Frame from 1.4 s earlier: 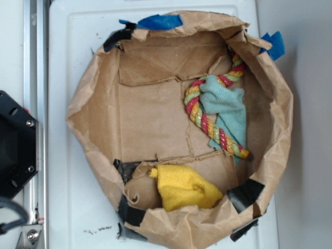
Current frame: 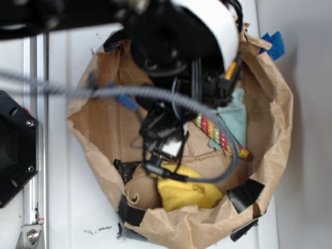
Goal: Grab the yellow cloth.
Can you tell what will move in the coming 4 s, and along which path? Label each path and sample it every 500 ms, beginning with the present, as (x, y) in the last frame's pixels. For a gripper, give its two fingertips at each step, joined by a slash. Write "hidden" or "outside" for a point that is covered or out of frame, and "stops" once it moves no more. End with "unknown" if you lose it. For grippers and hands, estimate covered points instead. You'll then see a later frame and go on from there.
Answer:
yellow cloth: (186, 190) (187, 191) (188, 192) (191, 198) (189, 199) (184, 196) (176, 185) (161, 145) (164, 117)
robot's right gripper: (209, 89)/(184, 149) (200, 98)/(172, 144) (194, 139)/(163, 178) (201, 175)/(167, 209) (199, 185)/(169, 213) (179, 191)/(162, 211) (167, 169)/(160, 188) (126, 141)/(126, 164) (166, 97)/(168, 120)

